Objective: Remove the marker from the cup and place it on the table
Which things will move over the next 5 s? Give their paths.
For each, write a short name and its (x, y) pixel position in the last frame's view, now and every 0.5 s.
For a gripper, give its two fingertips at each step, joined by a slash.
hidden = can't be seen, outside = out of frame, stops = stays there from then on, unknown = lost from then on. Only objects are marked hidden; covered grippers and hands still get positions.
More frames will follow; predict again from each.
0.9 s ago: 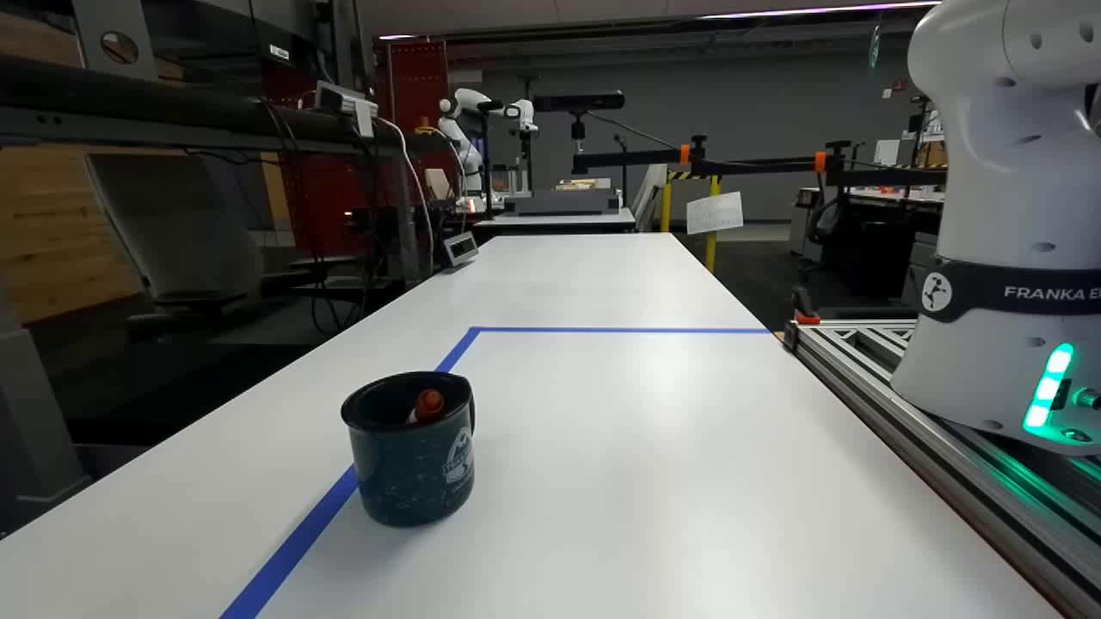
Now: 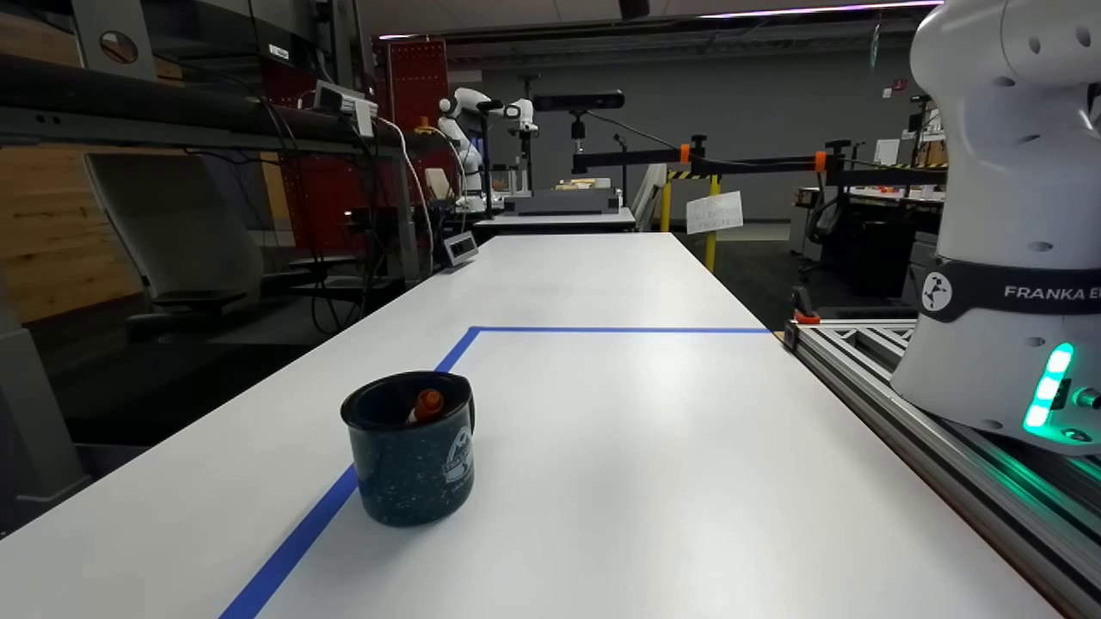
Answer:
gripper: (635, 21)/outside (559, 140)/(536, 105) (484, 208)/(418, 174) (455, 274)/(368, 266) (459, 312)/(384, 317) (449, 335)/(425, 338) (468, 357)/(435, 364) (465, 368)/(429, 376) (450, 377)/(415, 382) (448, 399)/(411, 406) (439, 415)/(405, 422)

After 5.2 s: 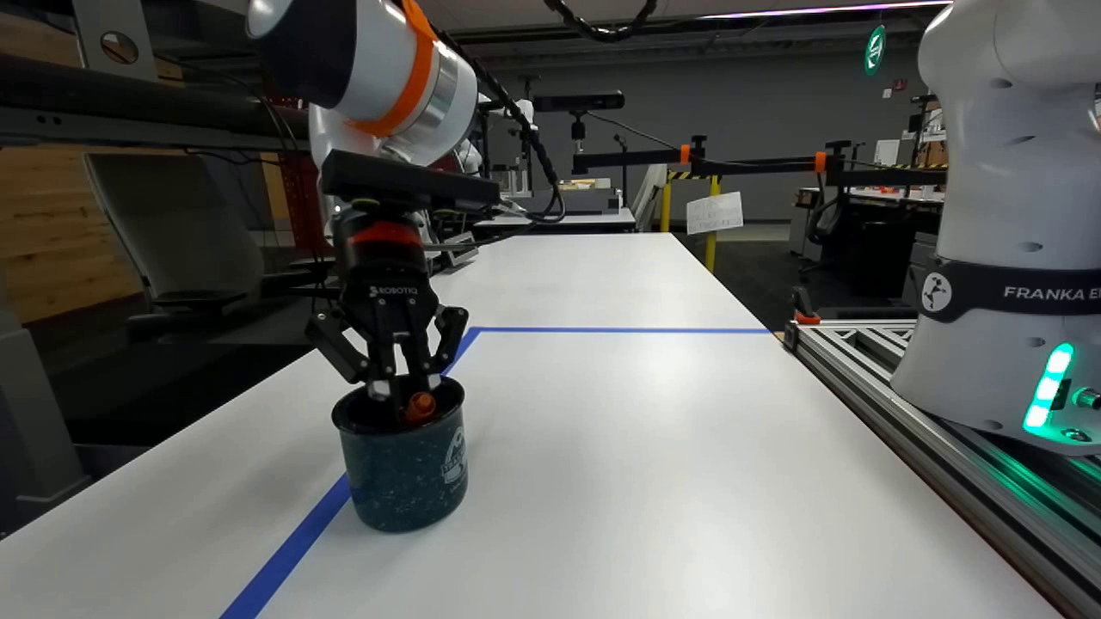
marker with red cap: (403, 437) (407, 346) (491, 283) (565, 340) (567, 380) (550, 407) (532, 432) (504, 442) (478, 449) stops
gripper: (431, 422)/(410, 427) (428, 355)/(405, 356) (522, 272)/(504, 272) (588, 341)/(574, 345) (583, 381)/(568, 385) (570, 411)/(555, 415) (572, 415)/(530, 426) (601, 307)/(552, 333) (587, 212)/(553, 236) (591, 221)/(557, 247) (591, 221)/(557, 247)

